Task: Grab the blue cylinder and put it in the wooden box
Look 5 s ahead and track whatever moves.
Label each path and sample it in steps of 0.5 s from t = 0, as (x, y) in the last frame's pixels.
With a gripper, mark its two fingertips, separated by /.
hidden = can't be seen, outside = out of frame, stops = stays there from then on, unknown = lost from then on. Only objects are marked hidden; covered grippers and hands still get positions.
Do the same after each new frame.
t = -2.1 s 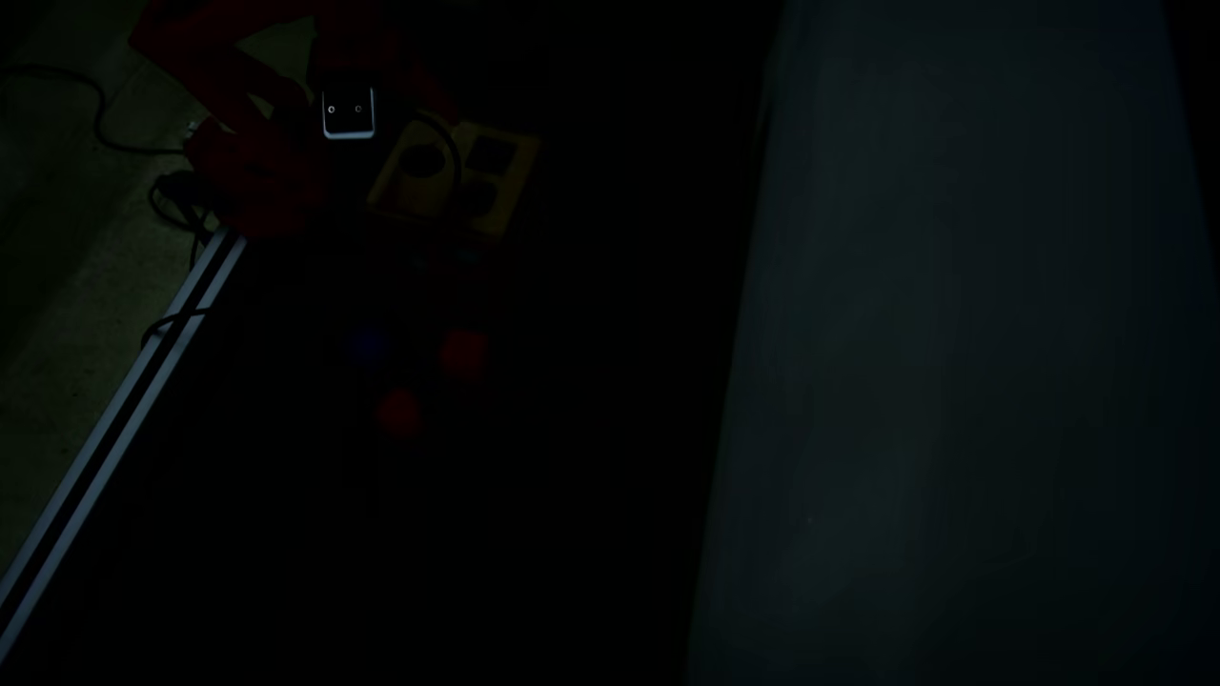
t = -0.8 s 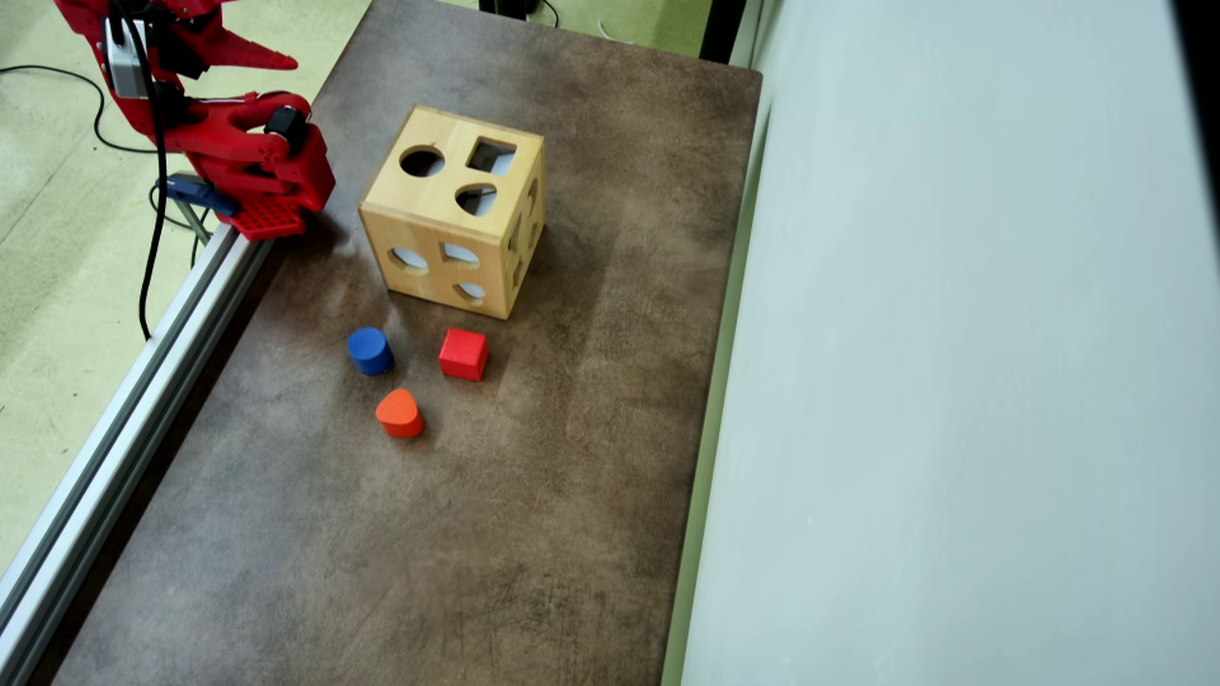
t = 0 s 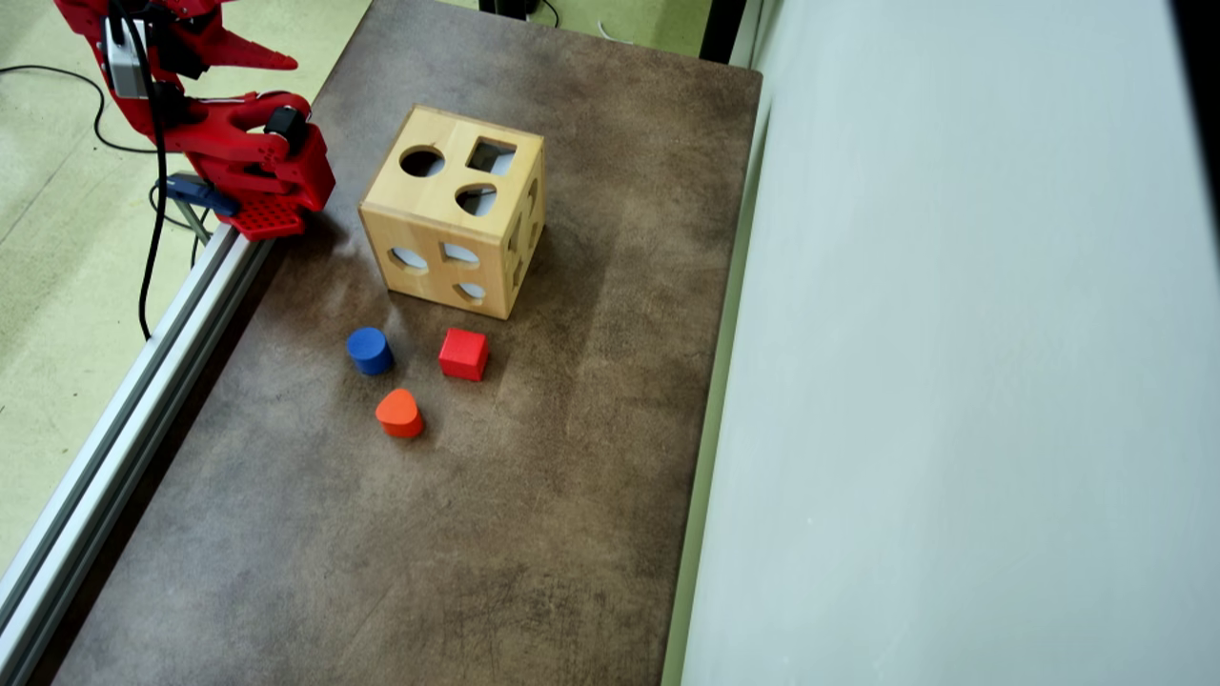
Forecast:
gripper: (306, 70)/(309, 31) (350, 89)/(374, 63) (352, 143)/(378, 138) (343, 192)/(360, 200) (312, 252)/(335, 270) (320, 289)/(349, 303) (330, 313)/(361, 322) (340, 332)/(371, 341) (352, 336)/(381, 343) (358, 328)/(389, 329) (349, 331)/(380, 331)

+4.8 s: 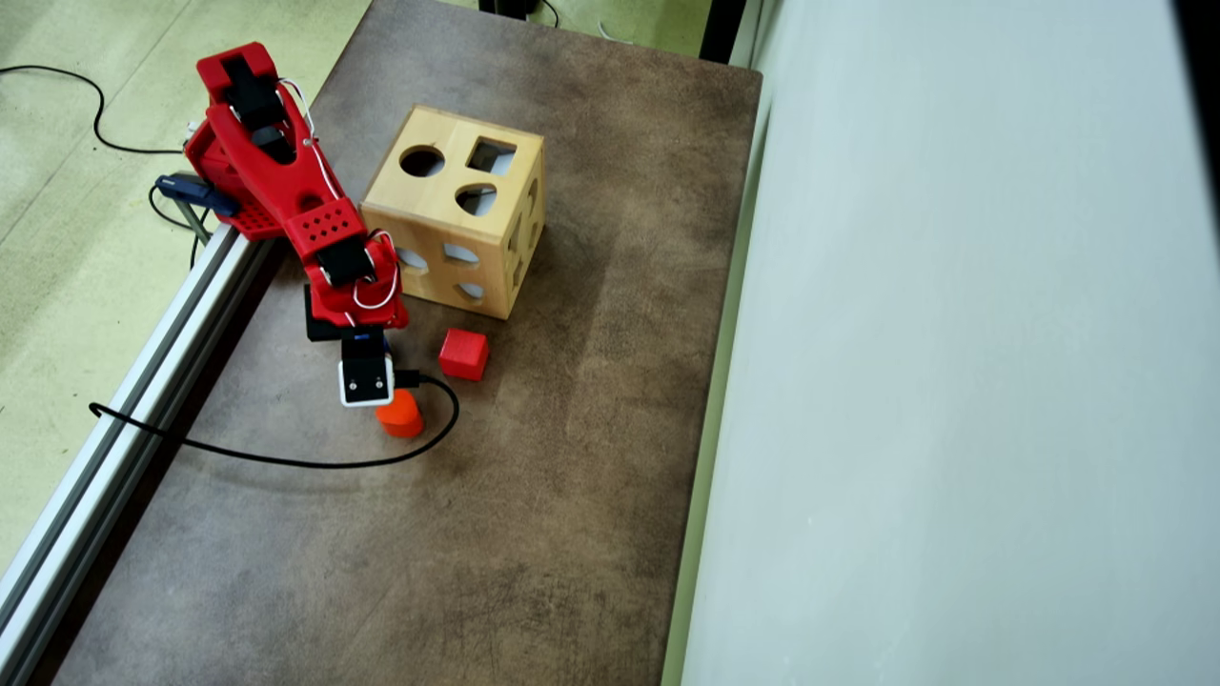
blue cylinder: (370, 351) (370, 351) (370, 351) (370, 351) (369, 351) (363, 349) (345, 313) (375, 243) (404, 182) (413, 151) (412, 152)
gripper: (358, 328)/(389, 328) (344, 327)/(375, 330) (345, 328)/(389, 335) (341, 338)/(385, 345) (344, 344)/(371, 349) (344, 345)/(370, 349) (325, 311)/(354, 314) (356, 247)/(382, 246) (390, 168)/(417, 166) (393, 150)/(421, 147) (386, 154)/(414, 152)

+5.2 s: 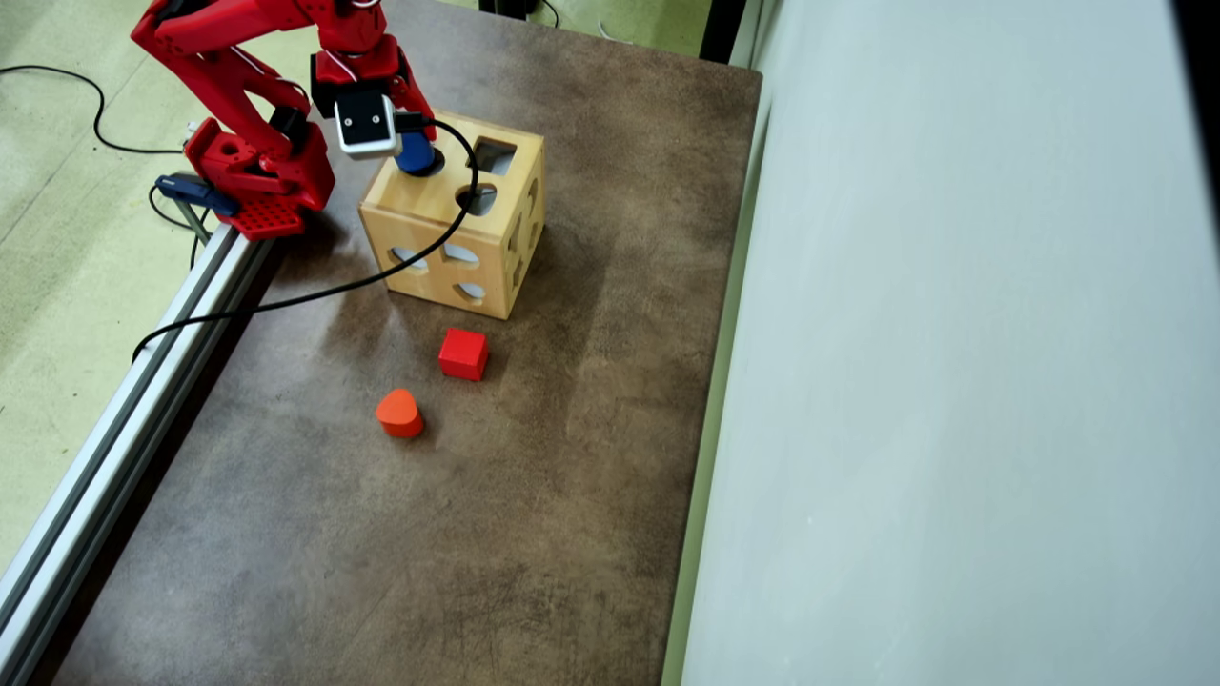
gripper: (389, 147)/(417, 144) (390, 145)/(417, 143) (390, 146)/(431, 141) (389, 146)/(423, 142) (381, 125)/(381, 125) (328, 76)/(329, 76) (297, 82)/(297, 82) stops

